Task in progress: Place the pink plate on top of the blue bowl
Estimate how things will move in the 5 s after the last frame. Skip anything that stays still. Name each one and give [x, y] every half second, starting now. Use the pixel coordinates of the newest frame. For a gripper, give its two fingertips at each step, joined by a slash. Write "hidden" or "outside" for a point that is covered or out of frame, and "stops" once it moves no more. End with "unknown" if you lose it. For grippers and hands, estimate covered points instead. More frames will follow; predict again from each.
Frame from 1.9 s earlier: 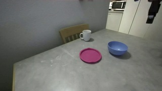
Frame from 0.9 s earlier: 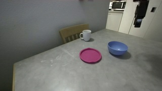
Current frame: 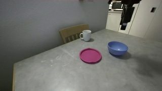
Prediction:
gripper: [121, 24]/[122, 29] [102, 31]/[104, 38] [96, 44]/[100, 51] [96, 44]/[99, 52] [90, 52]/[92, 59] [90, 55]/[92, 61] [90, 59]/[93, 66] [91, 59]/[93, 66] [91, 60]/[92, 65] [91, 61]/[92, 64] [91, 60]/[91, 61]

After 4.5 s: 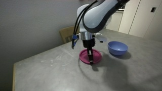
gripper: [91, 61]/[92, 64] [91, 60]/[91, 61] [92, 57]/[92, 58] [96, 47]/[96, 48] [91, 43]/[90, 47] [85, 52]/[82, 60] [90, 64]/[83, 72] [93, 63]/[86, 71] [93, 58]/[89, 66] [93, 56]/[91, 64] [90, 56]/[88, 64]

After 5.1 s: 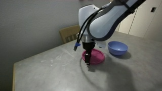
pink plate: [93, 56] [93, 55] [92, 55] [92, 53] [96, 47] [102, 45] [110, 46] [117, 47] [118, 44] [118, 44] [120, 46]
gripper: [90, 57]/[88, 65] [90, 58]/[88, 64] [89, 60]/[89, 62] [89, 60]/[89, 61] [92, 54]/[92, 55] [95, 47]/[94, 49] [101, 51]/[100, 52] [112, 50]/[112, 51] [115, 44]/[114, 45] [115, 44]/[114, 45] [117, 46]/[116, 47]

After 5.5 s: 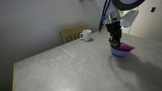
pink plate: [123, 46] [123, 43] [127, 38] [128, 42] [129, 44] [131, 45] [130, 44] [127, 43] [124, 45] [122, 45] [122, 45]
gripper: [119, 46]/[118, 47] [119, 42]/[119, 43] [122, 38]/[122, 39] [122, 43]/[122, 44] [123, 45]/[122, 47] [124, 46]/[124, 47] [124, 46]/[123, 47] [121, 44]/[120, 46] [117, 47]/[116, 48] [116, 48]/[115, 49] [116, 46]/[113, 51]

